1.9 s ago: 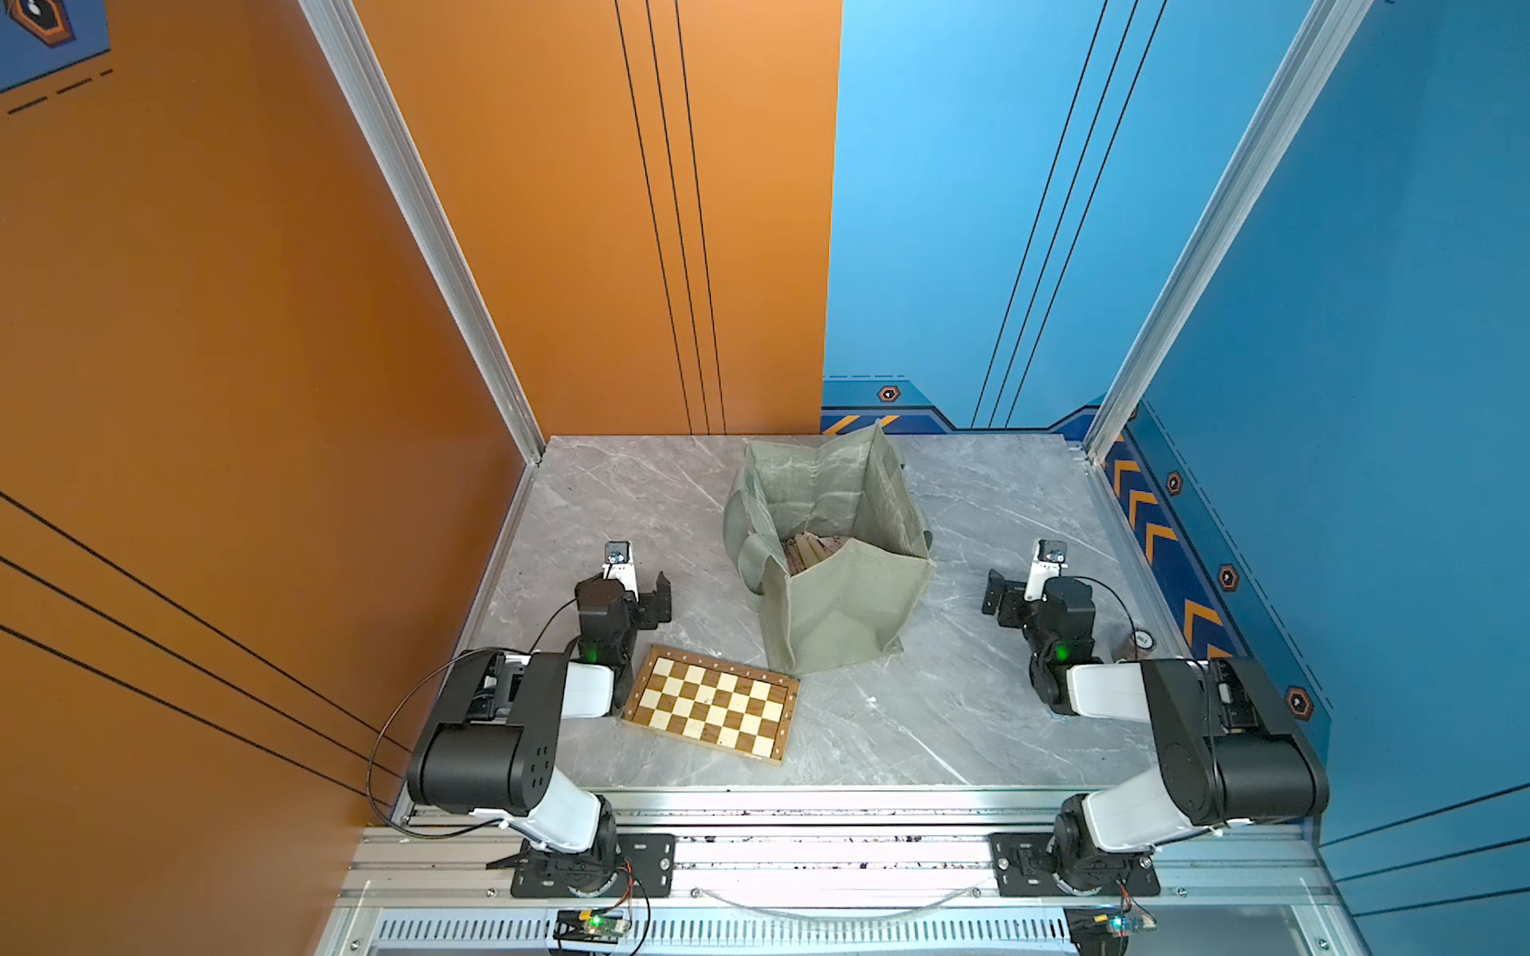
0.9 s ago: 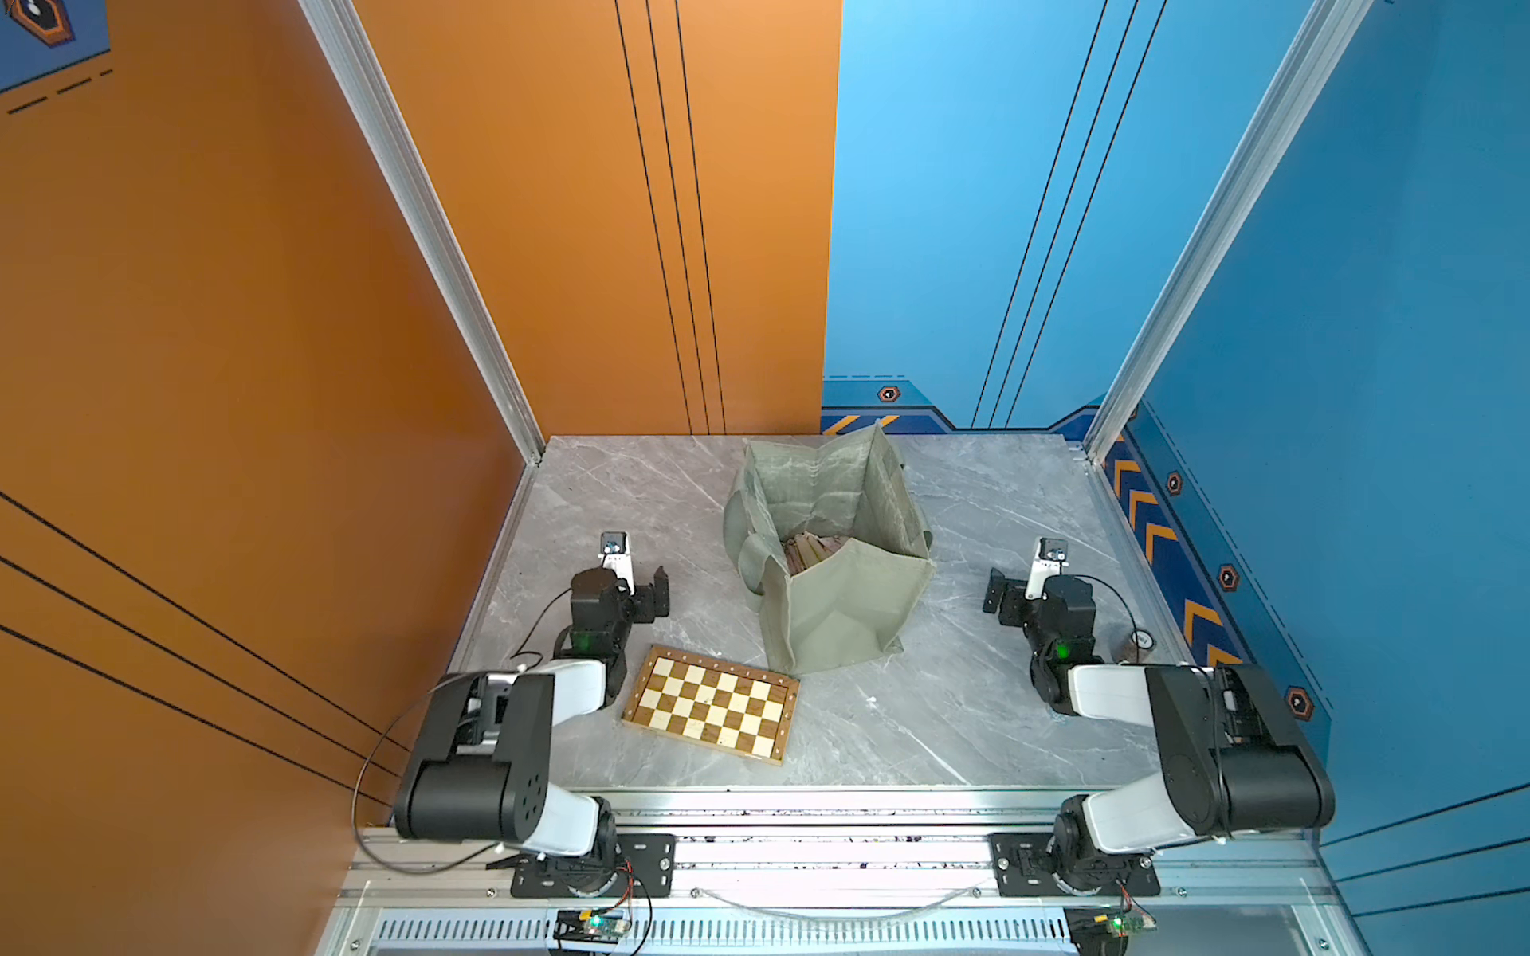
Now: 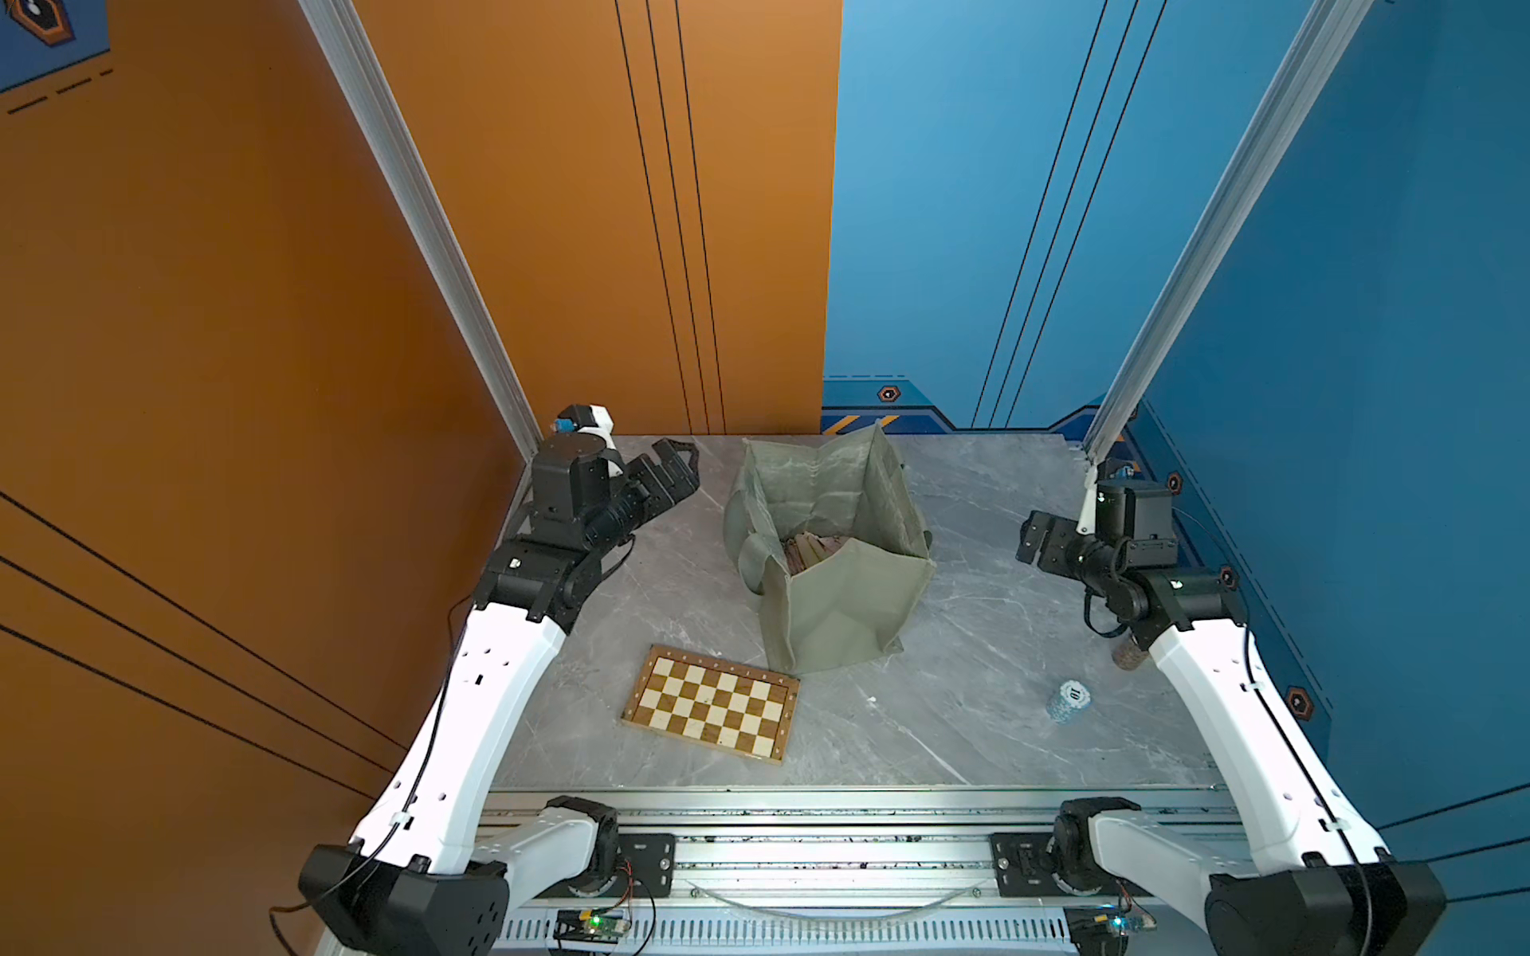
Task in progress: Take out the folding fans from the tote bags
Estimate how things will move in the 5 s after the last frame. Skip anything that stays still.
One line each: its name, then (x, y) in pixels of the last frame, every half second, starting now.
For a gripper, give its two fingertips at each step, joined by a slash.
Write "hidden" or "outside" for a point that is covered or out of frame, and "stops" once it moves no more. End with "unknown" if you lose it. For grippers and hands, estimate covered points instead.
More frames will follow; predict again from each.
olive green tote bag: (830, 554) (830, 554) (830, 554) (830, 554) (830, 554) (830, 554) (823, 543) (813, 526) (807, 519) (811, 537) (814, 547)
bamboo folding fan: (810, 552) (810, 552) (810, 552) (810, 552) (810, 552) (810, 552) (808, 539) (804, 521) stops
pink patterned folding fan: (806, 547) (806, 547) (806, 547) (806, 547) (806, 547) (806, 547) (803, 531) (799, 506) (798, 489) (804, 496) (808, 500)
robot's left gripper: (643, 482)/(694, 450) (723, 514)/(772, 483) (728, 545)/(786, 520) (724, 557)/(784, 532) (739, 565)/(780, 547) (765, 553)/(774, 549) (754, 510)/(757, 509) (765, 424)/(768, 424) (787, 444)/(790, 445) (798, 466)/(801, 467) (782, 498)/(785, 499)
robot's right gripper: (1024, 527)/(1091, 545) (1024, 546)/(1091, 566) (1023, 561)/(1090, 582) (1022, 572)/(1089, 592) (1022, 575)/(1089, 595) (1023, 577)/(1090, 598) (1014, 577)/(1079, 598) (987, 547)/(1040, 571) (967, 524)/(997, 540) (893, 553)/(920, 562) (840, 580)/(875, 588)

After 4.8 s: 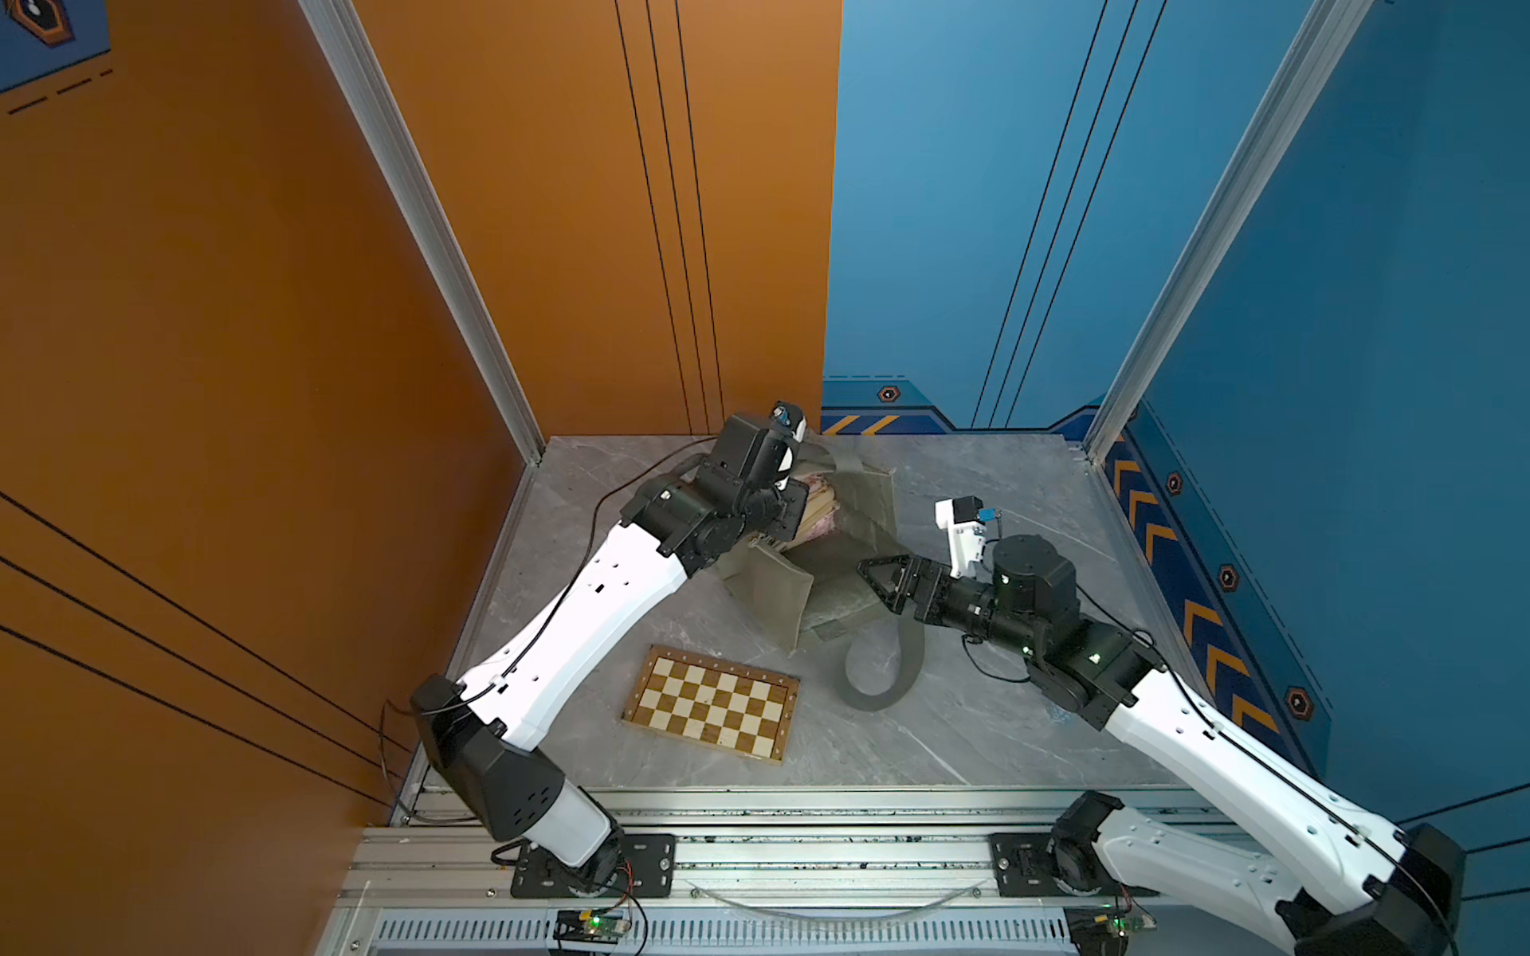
robot's right gripper: (860, 566)/(893, 575) (823, 592)/(862, 596) (807, 599)/(849, 600) (818, 579)/(856, 581) (829, 585)/(865, 581) (842, 558)/(873, 562) (797, 586)/(835, 582) (807, 574)/(841, 583) (794, 554)/(820, 570) (785, 545)/(809, 563) (783, 551)/(808, 571)

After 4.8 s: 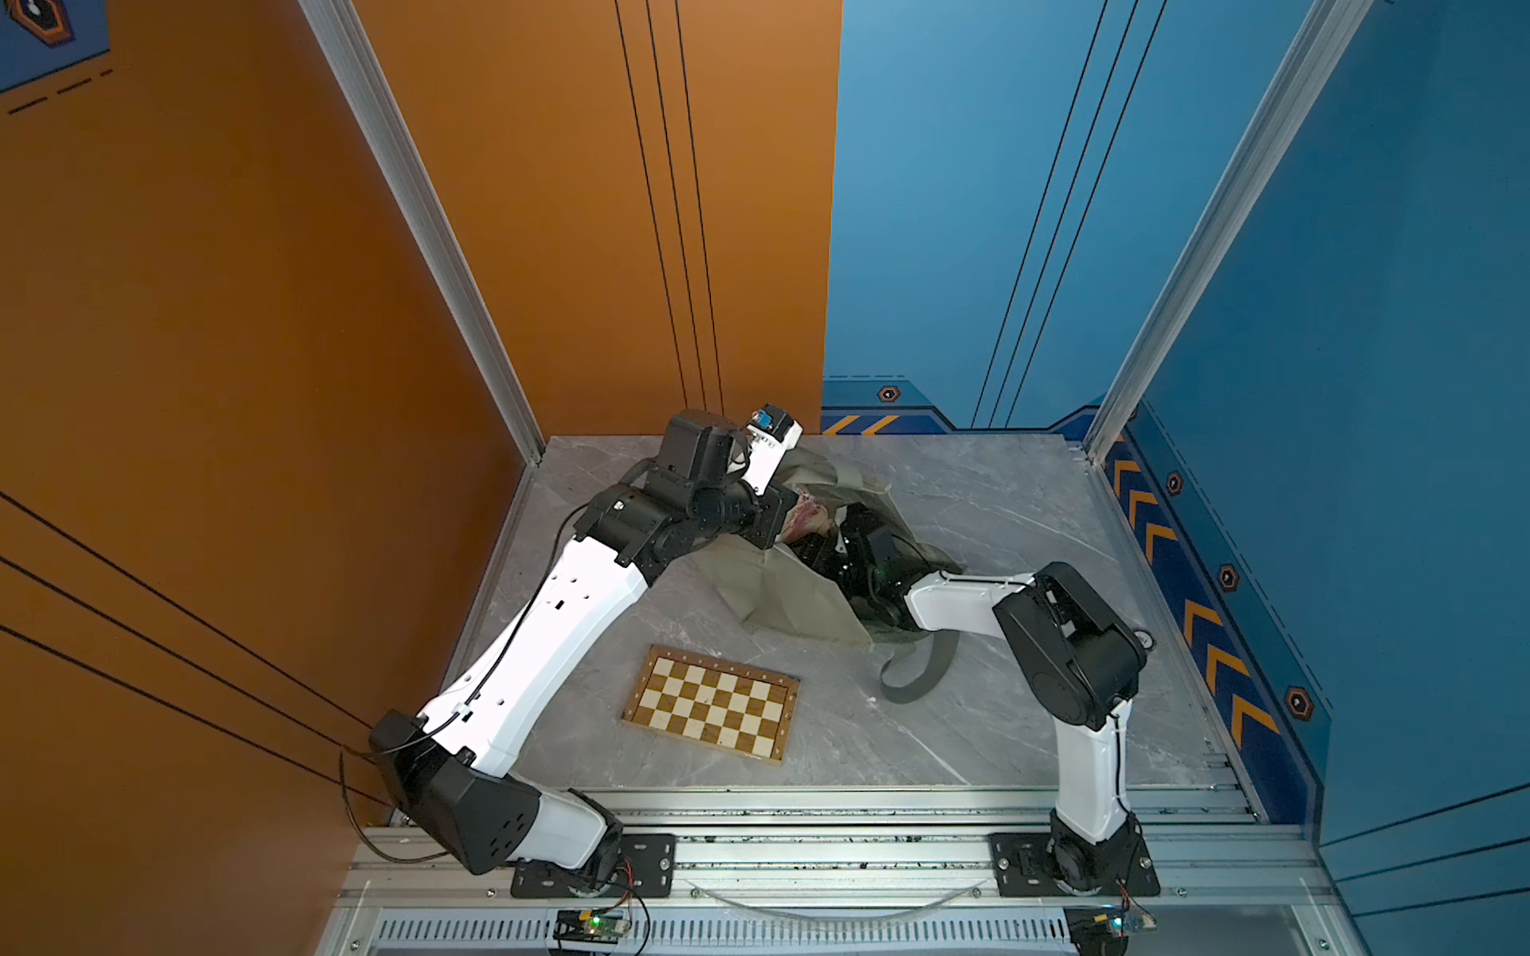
olive green tote bag: (815, 554) (813, 554) (813, 552) (823, 554) (830, 555) (832, 553) (830, 548) (830, 540) (846, 540) (844, 543) (870, 525)
pink patterned folding fan: (801, 514) (808, 524) (815, 521) hidden hidden hidden hidden hidden (832, 514) (830, 516) (820, 521)
robot's left gripper: (793, 497)/(795, 499) (791, 519)/(793, 521) (807, 493)/(810, 495) (812, 523)/(814, 526) (798, 549)/(799, 552) (801, 545)/(803, 547) (797, 544)/(800, 546) (780, 521)/(783, 523) (776, 509)/(778, 511) stops
robot's right gripper: (783, 550)/(808, 569) (791, 567)/(814, 587) (788, 567)/(802, 588) (800, 555)/(815, 580) (807, 543)/(817, 568) (817, 539)/(827, 564) (820, 545)/(823, 551) (821, 553)/(822, 554) (824, 553)/(825, 553) (823, 552)/(846, 558) (846, 508)/(868, 527)

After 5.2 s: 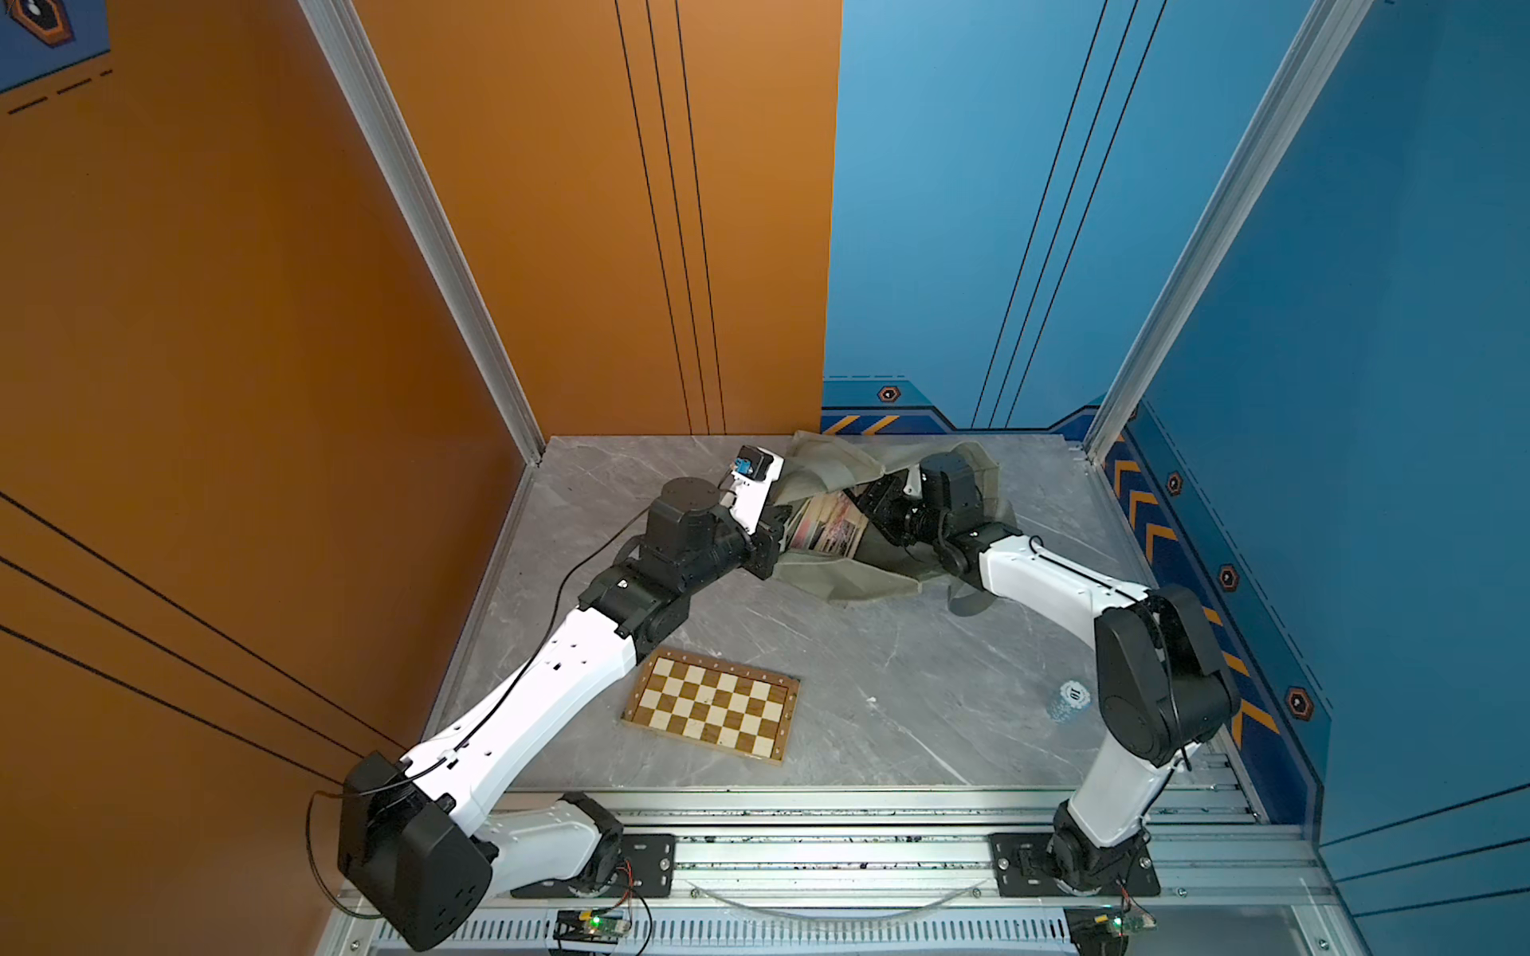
olive green tote bag: (882, 516) (871, 529) (846, 526) (823, 520) (814, 517) (810, 519) (814, 520) (820, 529) (824, 533) (828, 527) (832, 521)
bamboo folding fan: (832, 526) (830, 538) hidden hidden hidden hidden hidden (801, 550) stops
pink patterned folding fan: (815, 523) (820, 538) hidden hidden hidden hidden hidden hidden hidden hidden (792, 549)
robot's left gripper: (787, 507)/(789, 509) (808, 536)/(811, 538) (798, 542)/(801, 544) (792, 543)/(795, 545) (785, 549)/(788, 550) (775, 554)/(778, 555) stops
robot's right gripper: (845, 485)/(866, 508) (842, 509)/(863, 531) (813, 498)/(833, 519) (789, 496)/(816, 517) (784, 509)/(819, 527) (782, 522)/(824, 537) (797, 538)/(822, 544) (813, 546)/(814, 546) (814, 553)/(821, 555) (804, 541)/(825, 549) (799, 515)/(821, 529)

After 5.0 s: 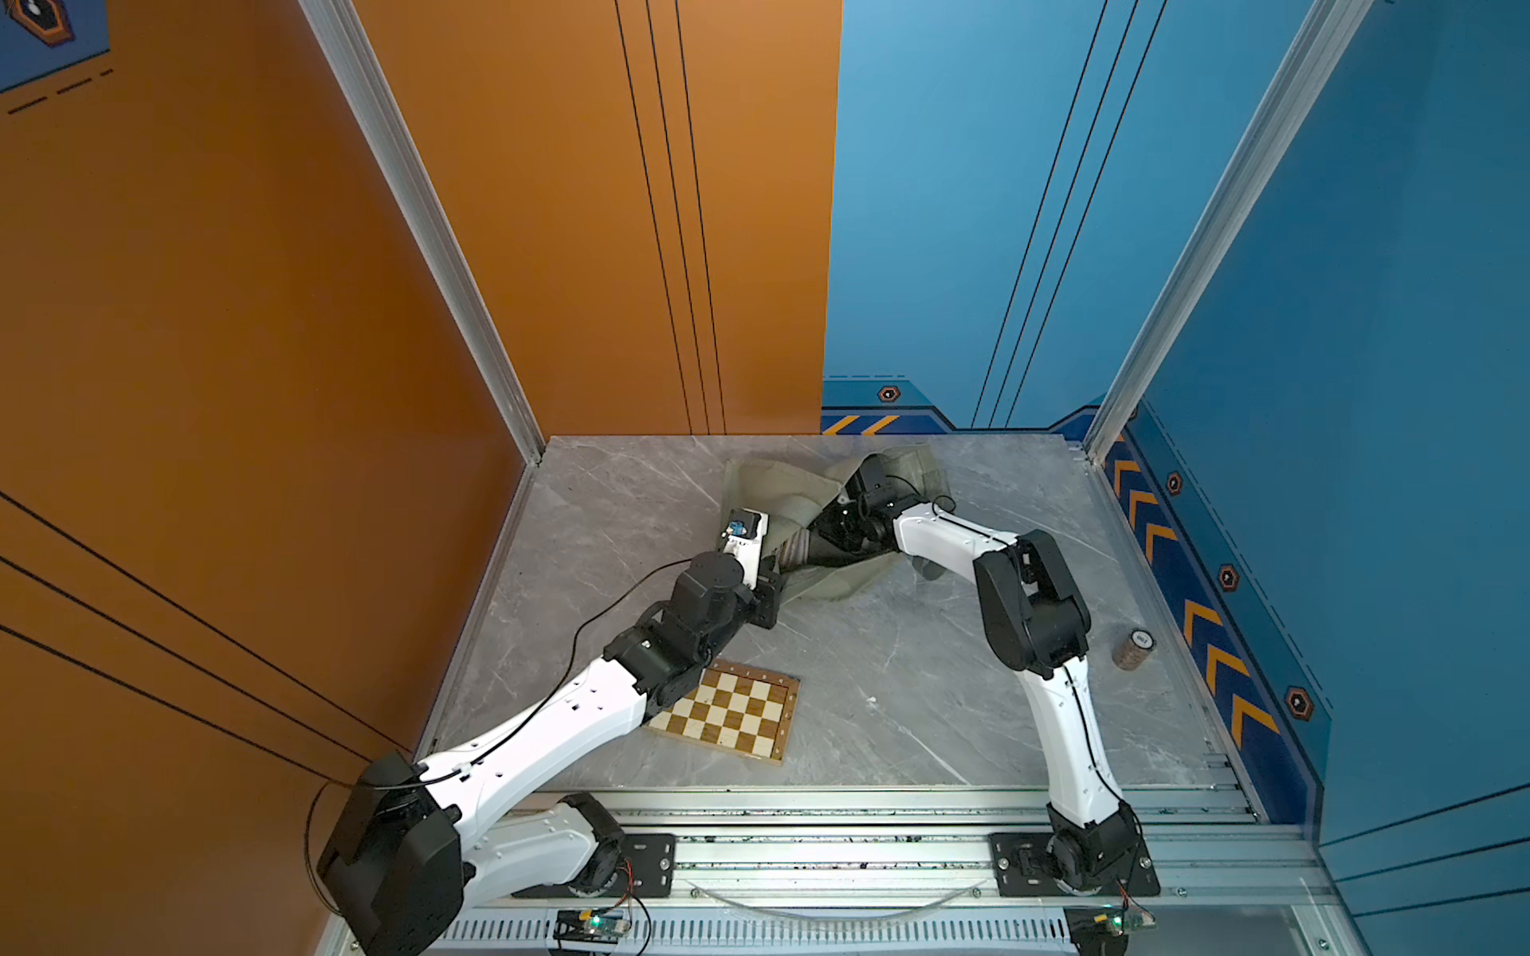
olive green tote bag: (832, 521) (839, 519) (830, 511) (830, 509) (833, 511) (837, 517) (837, 519) (838, 517) (845, 507) (851, 495) (841, 493)
bamboo folding fan: (801, 545) (810, 540) (810, 540) (810, 540) (811, 542) (814, 546) (817, 540) (816, 524) (821, 492) (843, 467) (904, 439)
pink patterned folding fan: (791, 550) (799, 545) (799, 545) (799, 545) (799, 547) (801, 554) hidden hidden (806, 504) (808, 491) (809, 491)
robot's left gripper: (771, 560)/(774, 561) (775, 558)/(778, 559) (769, 559)/(772, 560) (768, 559)/(771, 560) (773, 563)/(776, 564) (782, 566)/(785, 567) (783, 566)/(786, 567) (782, 569)/(785, 569) (775, 528)/(778, 529) (780, 510)/(783, 511) (775, 505)/(779, 505)
robot's right gripper: (800, 517)/(822, 530) (800, 506)/(825, 526) (800, 507)/(821, 523) (808, 516)/(828, 528) (816, 524)/(824, 529) (815, 525)/(821, 528) (820, 536)/(821, 537) (821, 536)/(822, 537) (823, 509)/(824, 509) (841, 475)/(842, 474) (888, 432)/(889, 432)

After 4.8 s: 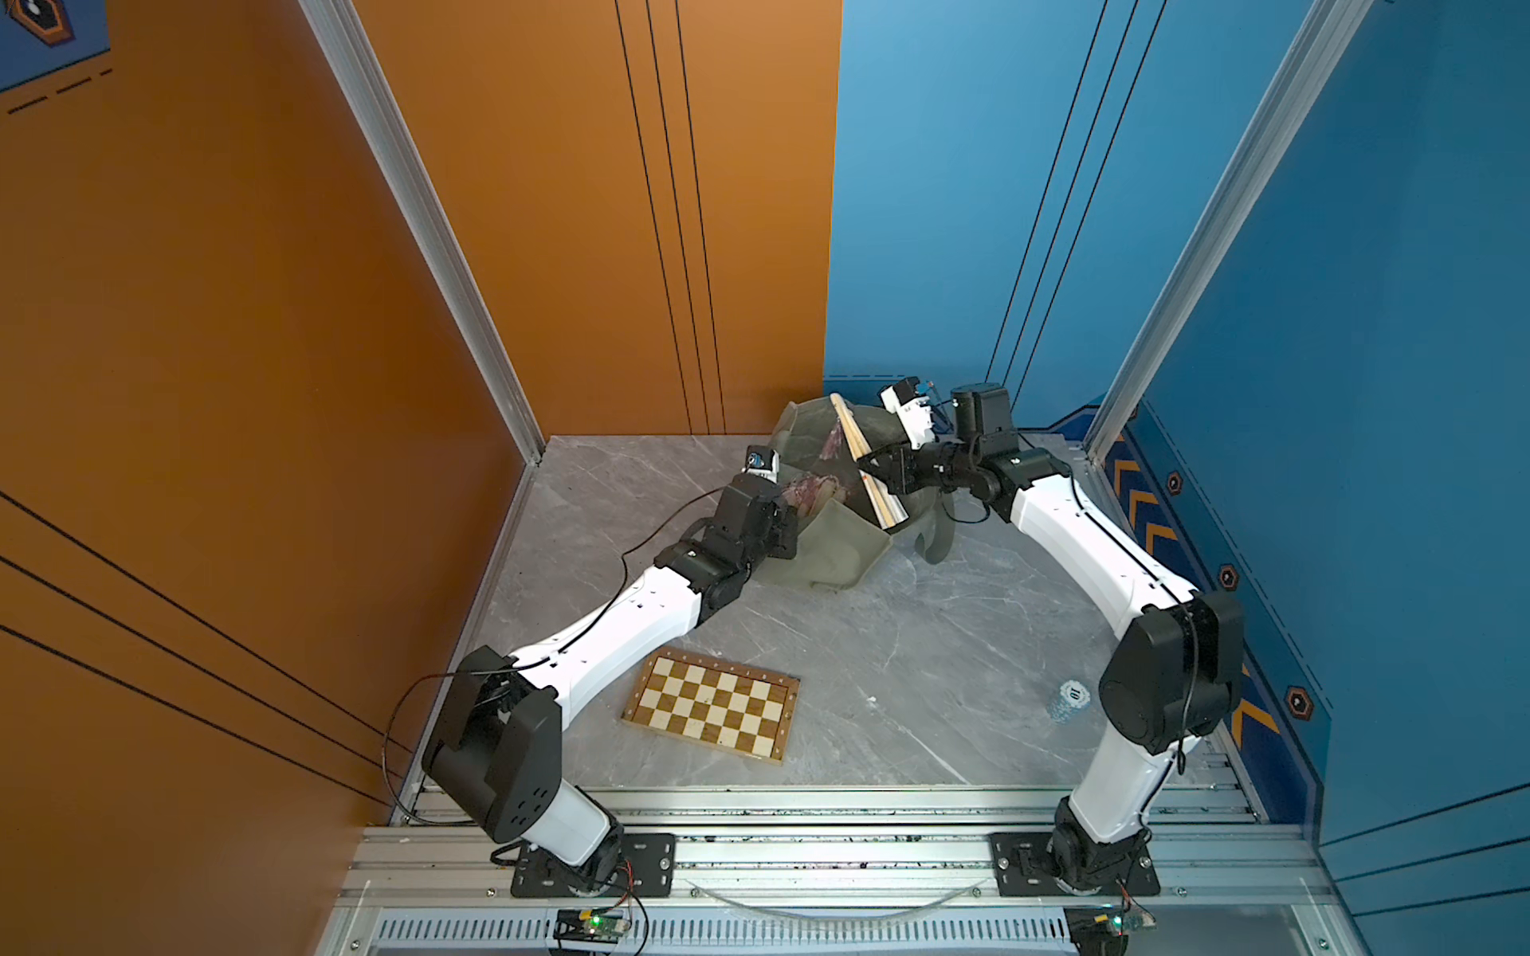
bamboo folding fan: (868, 461) (957, 406) (985, 441) (997, 500) (996, 539) (993, 548) (990, 550) (990, 550) hidden hidden hidden
robot's left gripper: (777, 509)/(780, 509) (782, 498)/(785, 498) (782, 487)/(785, 488) (783, 481)/(787, 482) (787, 479)/(790, 480) (810, 477)/(812, 479) (802, 471)/(805, 473) (807, 479)/(809, 481) (826, 480)/(829, 482) (840, 479)/(842, 481) (850, 481)/(853, 483)
robot's right gripper: (860, 463)/(860, 463) (953, 391)/(954, 391) (1022, 417)/(1023, 417) (1006, 491)/(1007, 492) (990, 531)/(991, 532) (982, 540)/(993, 552) (1010, 499)/(1024, 517) (962, 504)/(972, 520) (925, 505)/(935, 517) (875, 538)/(887, 546) (885, 560)/(898, 565)

